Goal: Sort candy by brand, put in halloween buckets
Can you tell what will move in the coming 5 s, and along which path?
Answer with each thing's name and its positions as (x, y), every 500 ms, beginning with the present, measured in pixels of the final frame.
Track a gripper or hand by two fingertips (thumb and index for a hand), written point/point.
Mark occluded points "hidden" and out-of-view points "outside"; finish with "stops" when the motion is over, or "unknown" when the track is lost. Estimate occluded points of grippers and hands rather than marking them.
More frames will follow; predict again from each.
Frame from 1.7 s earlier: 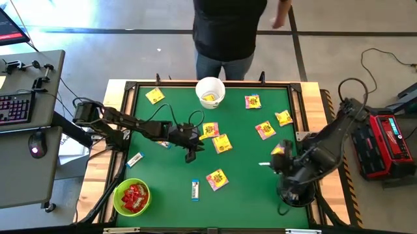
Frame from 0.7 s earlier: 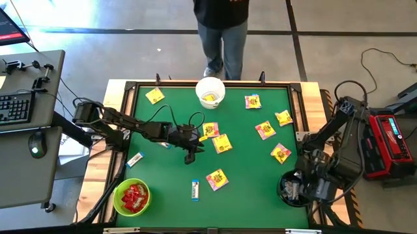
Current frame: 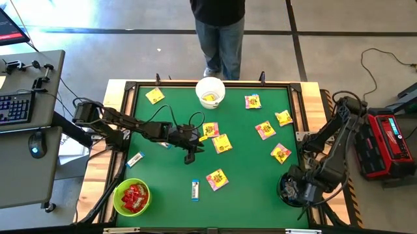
hand on the left: outside outside (236, 14)/(234, 21) (283, 18)/(280, 24) (319, 36)/(314, 41) outside outside outside outside outside outside
robot's left gripper: (204, 147)/(204, 151) (204, 147)/(204, 151) (204, 147)/(204, 151) (201, 152)/(201, 156) (190, 158)/(189, 162) (173, 146)/(171, 153) (169, 139)/(166, 147) (168, 140)/(165, 148) (167, 141)/(165, 148) (168, 144)/(166, 148) (178, 150)/(176, 153)
robot's right gripper: (301, 185)/(301, 182) (299, 187)/(302, 181) (301, 181)/(301, 178) (289, 169)/(289, 169) (265, 160)/(265, 160) (247, 159)/(247, 159) stops

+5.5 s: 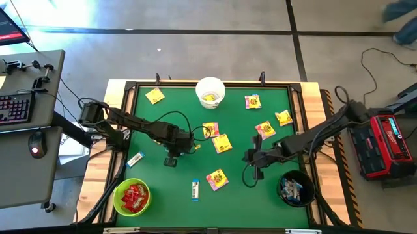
white and blue candy bar: (162, 145) (167, 148) (169, 150) hidden hidden hidden hidden hidden (179, 157) (185, 161) (187, 166)
robot's left gripper: (180, 152)/(179, 154) (182, 156)/(182, 156) (178, 153)/(177, 155) (173, 147)/(171, 156) (173, 149)/(172, 157) (171, 150)/(169, 158) (171, 151)/(169, 159) (172, 152)/(170, 159) (171, 154)/(170, 159) (179, 157)/(179, 159) (183, 160)/(183, 160)

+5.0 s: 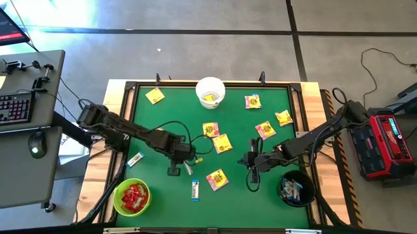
white and blue candy bar: (187, 166) (196, 169) (209, 167) (219, 157) (225, 153) (227, 151) (230, 149) (237, 149) (252, 155) (287, 176) (293, 183)
robot's left gripper: (183, 160)/(183, 160) (191, 162)/(191, 162) (201, 165)/(201, 165) (212, 153)/(212, 153) (219, 148)/(219, 148) (222, 144)/(222, 144) (222, 144)/(222, 144) (222, 144)/(222, 145) (222, 145)/(222, 150) stops
robot's right gripper: (237, 162)/(237, 162) (237, 161)/(237, 161) (235, 159)/(236, 154) (236, 157)/(238, 148) (234, 157)/(236, 148) (234, 157)/(237, 148) (231, 152)/(232, 145) (231, 147)/(231, 146) (249, 155)/(249, 154) (289, 175)/(289, 175) (299, 180)/(300, 179)

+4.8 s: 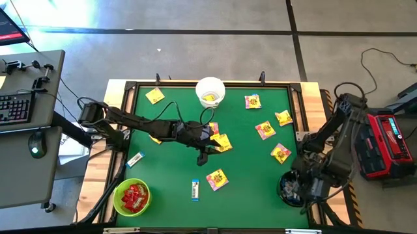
robot's left gripper: (220, 146)/(220, 152) (221, 141)/(221, 147) (223, 139)/(223, 142) stops
robot's right gripper: (300, 178)/(300, 178) (299, 182)/(302, 176) (281, 144)/(281, 144) (258, 117)/(258, 117) (257, 104)/(257, 104) (266, 97)/(266, 97) (251, 104)/(251, 104) (255, 100)/(255, 100) (246, 104)/(246, 104) (253, 105)/(254, 104) (256, 102)/(261, 99)

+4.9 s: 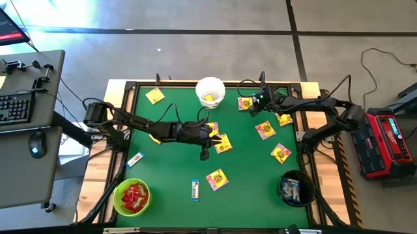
white and blue candy bar: (257, 102) (257, 102) (257, 102) (257, 102) (257, 103) (257, 107) (257, 108) (257, 108) (256, 110) hidden (258, 118)
robot's right gripper: (255, 103)/(260, 100) (256, 100)/(262, 97) (254, 103)/(260, 100) (254, 105)/(258, 102) (254, 107)/(257, 106) (255, 110)/(258, 109) (258, 113)/(261, 110) (254, 114)/(259, 108) (254, 114)/(255, 113) (251, 121)/(251, 121) (255, 126)/(256, 124)

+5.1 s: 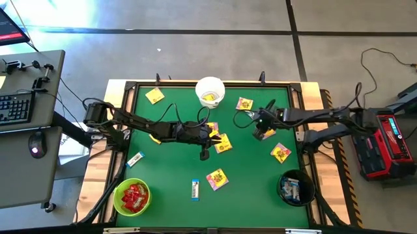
white and blue candy bar: (258, 118) (257, 119) (255, 120) (254, 121) (255, 130) (263, 146) (279, 169) (270, 164) stops
robot's right gripper: (257, 125)/(260, 122) (257, 124)/(262, 119) (258, 122)/(259, 122) (257, 123)/(258, 123) (254, 129)/(254, 129) (269, 149)/(269, 149) (293, 171)/(293, 171) (292, 177)/(292, 176) (267, 164)/(269, 157) (265, 164)/(267, 155) (262, 163)/(264, 155)

